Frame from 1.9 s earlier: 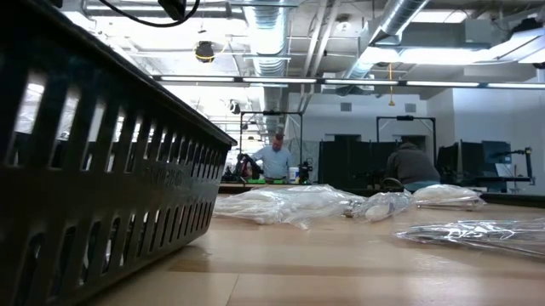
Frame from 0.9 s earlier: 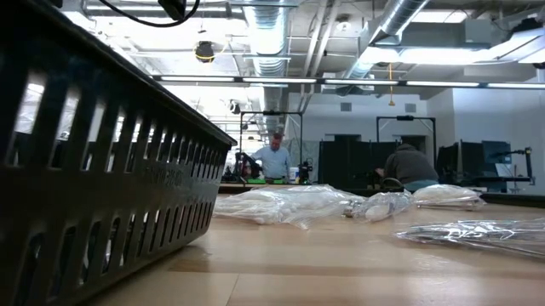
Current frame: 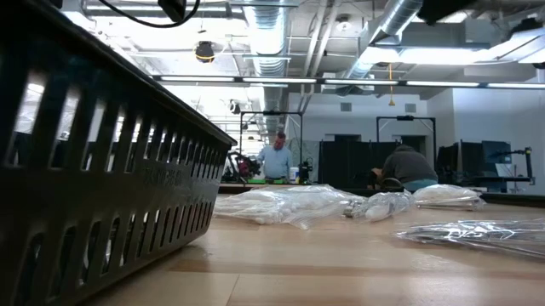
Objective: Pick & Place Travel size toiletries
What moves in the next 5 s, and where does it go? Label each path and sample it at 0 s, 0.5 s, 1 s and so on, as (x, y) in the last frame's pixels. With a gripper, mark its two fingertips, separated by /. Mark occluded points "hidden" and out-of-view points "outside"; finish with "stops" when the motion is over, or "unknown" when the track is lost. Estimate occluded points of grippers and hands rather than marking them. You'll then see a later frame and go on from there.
bagged white toiletry pack: (303, 198) (303, 198) (303, 198) (303, 198) (302, 184) (278, 178) (252, 184) (231, 188) (217, 192) stops
robot's left gripper: outside outside (243, 53)/(244, 45) (284, 139)/(284, 139) (316, 183)/(316, 183) (274, 182)/(274, 182) (295, 159)/(295, 159) (246, 205)/(246, 205) (276, 179)/(276, 179) (264, 190)/(264, 190) (266, 196)/(266, 196)
robot's right gripper: (418, 15)/(425, 21) outside outside outside outside outside outside outside outside outside outside

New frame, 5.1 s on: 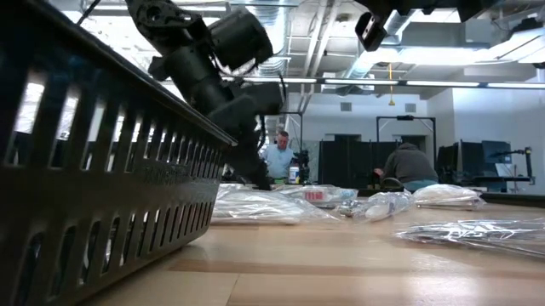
robot's left gripper: (273, 186)/(273, 186) (268, 208)/(268, 208) (268, 201)/(268, 201) (277, 191)/(277, 191) (278, 189)/(278, 189) (274, 193)/(274, 193) (278, 191)/(278, 191) (279, 190)/(279, 190) (278, 191)/(278, 191) (279, 216)/(279, 216) (274, 222)/(274, 222)
robot's right gripper: outside outside (336, 19)/(336, 19) (316, 113)/(316, 113) (320, 148)/(320, 148) (316, 150)/(315, 154) (314, 149)/(311, 150) (311, 182)/(309, 181) (302, 187)/(300, 182) (314, 196)/(312, 188) (324, 202)/(320, 192)

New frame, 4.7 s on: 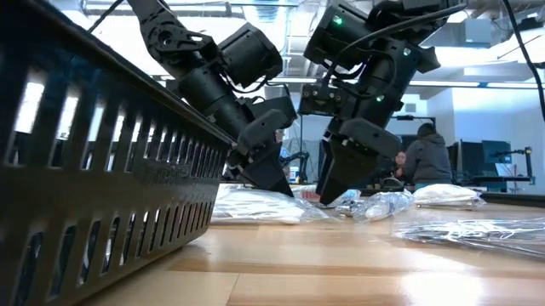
dark item in clear wrapper: (317, 206) (319, 200) (321, 195) (324, 181) (340, 143) (387, 39) hidden hidden hidden hidden hidden
robot's left gripper: (278, 219)/(278, 219) (272, 222)/(272, 222) (266, 224)/(266, 224) (267, 224)/(267, 224) (272, 159)/(272, 159) (233, 76)/(233, 76) (230, 65)/(230, 65) stops
robot's right gripper: (321, 200)/(318, 191) (324, 202)/(320, 192) (323, 200)/(319, 190) (326, 222)/(325, 216) (317, 153)/(317, 153) (419, 48)/(419, 48) outside outside outside outside (417, 12)/(424, 23)

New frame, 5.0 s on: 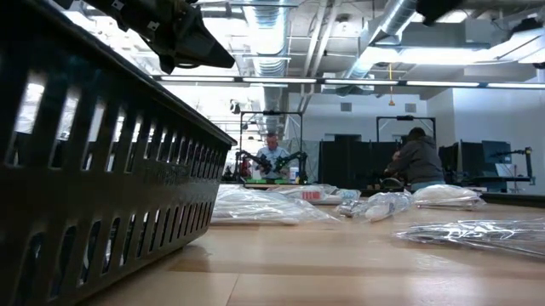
robot's left gripper: (233, 62)/(233, 62) (234, 63)/(234, 63) (233, 65)/(233, 65) (233, 66)/(233, 65) (240, 87)/(240, 87) (236, 74)/(236, 74) outside stops
robot's right gripper: (417, 12)/(424, 23) outside/(378, 6) outside outside outside outside outside outside (370, 40)/(370, 40) (400, 129)/(400, 129) (446, 165)/(446, 165)

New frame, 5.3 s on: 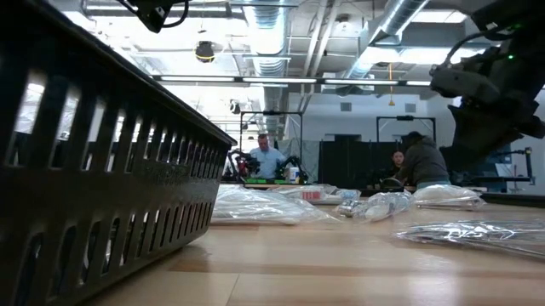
slim clear toiletry packet: (450, 203) (450, 203) (450, 203) (449, 202) (428, 179) (361, 73) (321, 12) hidden hidden hidden hidden
robot's left gripper: outside (209, 20)/(209, 20) (212, 19)/(212, 19) (212, 18)/(212, 18) (212, 17)/(212, 17) (221, 0)/outside outside (269, 10)/outside outside outside outside
robot's right gripper: (449, 169)/(452, 170) (451, 173)/(468, 175) (458, 200)/(472, 197) (459, 212)/(468, 209) (437, 194)/(442, 194) (362, 77)/(364, 82) (326, 12)/(327, 19) outside outside outside outside

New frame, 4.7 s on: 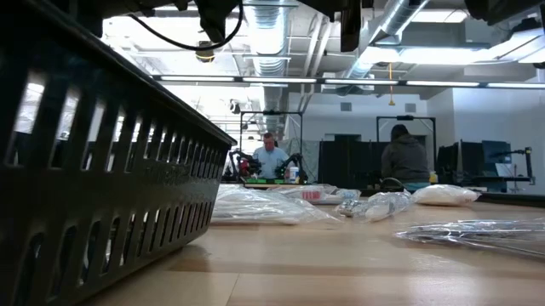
black slotted basket: (102, 162) (102, 162) (102, 162) (102, 162) (102, 162) (97, 162) (89, 163) (93, 164) stops
slim clear toiletry packet: hidden hidden hidden hidden hidden hidden (89, 101) (96, 176) (98, 229) stops
robot's left gripper: outside outside outside outside outside (106, 85)/(104, 76) (78, 123)/(73, 114) (91, 129)/(75, 104) (117, 70)/(95, 21) outside outside

